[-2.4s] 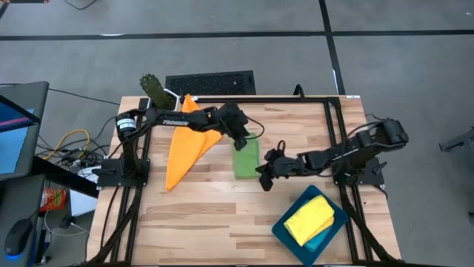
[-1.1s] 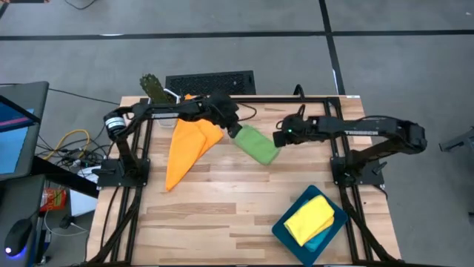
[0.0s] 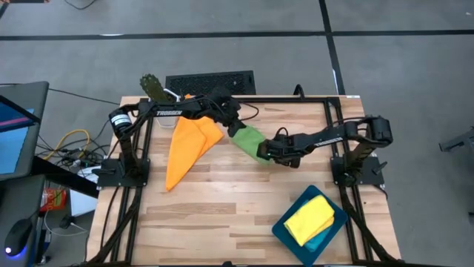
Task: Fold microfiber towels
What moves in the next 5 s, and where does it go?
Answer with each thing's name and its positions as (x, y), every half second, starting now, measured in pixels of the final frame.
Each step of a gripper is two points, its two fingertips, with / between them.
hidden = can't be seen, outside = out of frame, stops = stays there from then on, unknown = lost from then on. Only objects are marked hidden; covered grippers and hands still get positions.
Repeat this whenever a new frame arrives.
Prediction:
green towel: (254, 144) (255, 145) (255, 147) (258, 177) (280, 211) (301, 236) (317, 235) (319, 231) stops
robot's left gripper: (245, 127)/(245, 127) (245, 127)/(245, 127) (242, 129)/(242, 129) (234, 134)/(234, 134) (231, 137)/(231, 137) stops
robot's right gripper: (266, 157)/(277, 160) (272, 153)/(275, 154) (272, 149)/(272, 149) (268, 172)/(269, 172) (296, 213)/(296, 213) (321, 237)/(321, 237) (339, 227)/(339, 227) (335, 216)/(335, 216) (329, 212)/(329, 210) (317, 215)/(321, 205) (304, 242)/(305, 238)

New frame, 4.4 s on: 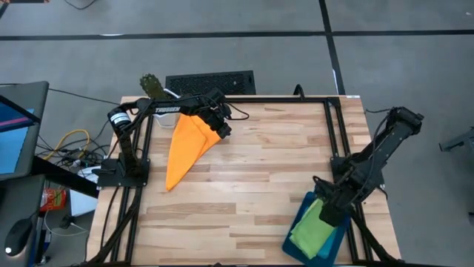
robot's left gripper: (230, 135)/(230, 135) (230, 135)/(230, 135) (229, 137)/(229, 137) (224, 123)/(224, 123) (219, 127)/(219, 127) (200, 125)/(200, 125) (184, 130)/(187, 134) (197, 137)/(203, 141) (201, 142)/(207, 147) (204, 145)/(204, 145) (190, 143)/(190, 143)
robot's right gripper: (327, 212)/(330, 203) (303, 239)/(304, 234) (310, 246)/(310, 244) (299, 244)/(299, 242) (300, 243)/(301, 241) (282, 181)/(283, 179) (242, 139)/(245, 135) (225, 138)/(229, 133) (225, 140)/(230, 135) (228, 144)/(232, 138) (222, 148)/(226, 142)

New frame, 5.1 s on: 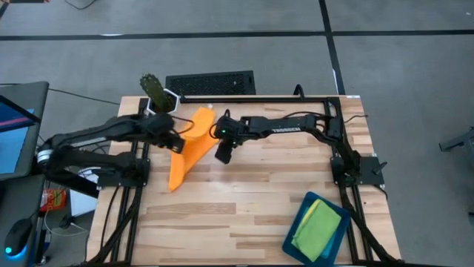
robot's left gripper: (180, 143)/(180, 143) (166, 138)/(166, 138) (171, 143)/(171, 143) (184, 145)/(184, 145) (179, 121)/(179, 121) (177, 134)/(177, 134) (179, 129)/(179, 129) (181, 126)/(181, 126) (181, 123)/(181, 123) stops
robot's right gripper: (219, 150)/(221, 144) (207, 159)/(208, 153) (204, 158)/(205, 155) (242, 167)/(242, 166) (220, 155)/(220, 154) (209, 163)/(209, 160) (191, 169)/(192, 162) (192, 164)/(193, 158) (206, 165)/(207, 159) (205, 161)/(207, 155) (199, 159)/(201, 153)

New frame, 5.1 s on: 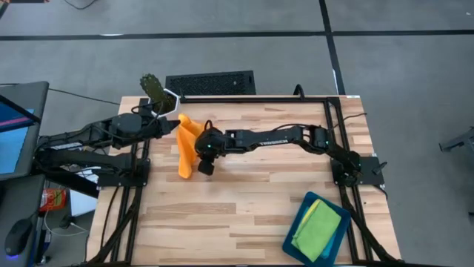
orange towel: (193, 142) (193, 141) (193, 140) (193, 139) (193, 139) (193, 138) (195, 135) (209, 126) (223, 116) (231, 106) (233, 127)
robot's left gripper: (181, 121)/(181, 121) (181, 120)/(181, 120) (181, 118)/(181, 118) (180, 118)/(180, 118) (180, 117)/(180, 117) (180, 117)/(180, 117) (181, 113)/(181, 113) (182, 109)/(182, 109) (198, 101)/(198, 101) (206, 80)/(206, 80) (206, 143)/(206, 143)
robot's right gripper: (198, 156)/(199, 151) (200, 156)/(200, 155) (207, 155)/(209, 149) (203, 152)/(207, 142) (201, 160)/(204, 150) (197, 152)/(200, 143) (199, 151)/(199, 150) (218, 139)/(218, 139) (259, 98)/(259, 98) (273, 72)/(273, 72) (267, 141)/(267, 141)

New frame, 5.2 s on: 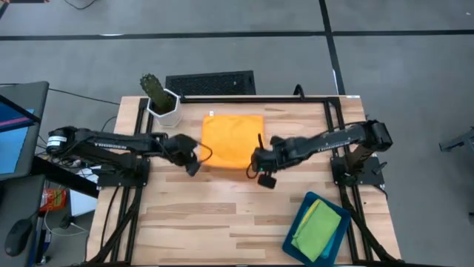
orange towel: (233, 142) (233, 144) (233, 145) (233, 145) (233, 144) (233, 141) (232, 158) (233, 159) (230, 165) stops
robot's left gripper: (201, 163)/(202, 163) (210, 158)/(213, 163) (217, 158)/(220, 165) (218, 162)/(220, 167) (221, 163)/(221, 163) (205, 155)/(205, 155) (202, 180)/(202, 180) (202, 186)/(202, 186) stops
robot's right gripper: (265, 162)/(265, 162) (263, 167)/(263, 167) (261, 164)/(261, 164) (262, 164)/(262, 164) (263, 163)/(263, 163) (268, 160)/(268, 159) (264, 183)/(264, 182) (269, 184)/(269, 183) (266, 186)/(267, 179) (255, 192)/(257, 185) (258, 189)/(260, 183)

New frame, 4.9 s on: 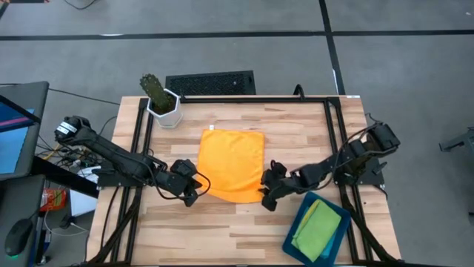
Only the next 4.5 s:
orange towel: (230, 165) (230, 165) (230, 165) (230, 165) (231, 162) (232, 156) (231, 152) stops
robot's left gripper: (202, 185)/(202, 185) (202, 183)/(202, 183) (202, 181)/(202, 181) (202, 181)/(202, 181) (199, 187)/(199, 187) (198, 158)/(198, 158) (196, 138)/(196, 138) (202, 138)/(202, 138) (200, 132)/(200, 132) (199, 130)/(199, 130)
robot's right gripper: (258, 190)/(261, 183) (257, 195)/(259, 188) (254, 192)/(256, 187) (257, 191)/(257, 191) (262, 186)/(262, 186) (267, 153)/(267, 153) (262, 140)/(262, 140) (264, 136)/(264, 136) (265, 131)/(265, 131) (262, 131)/(262, 131)

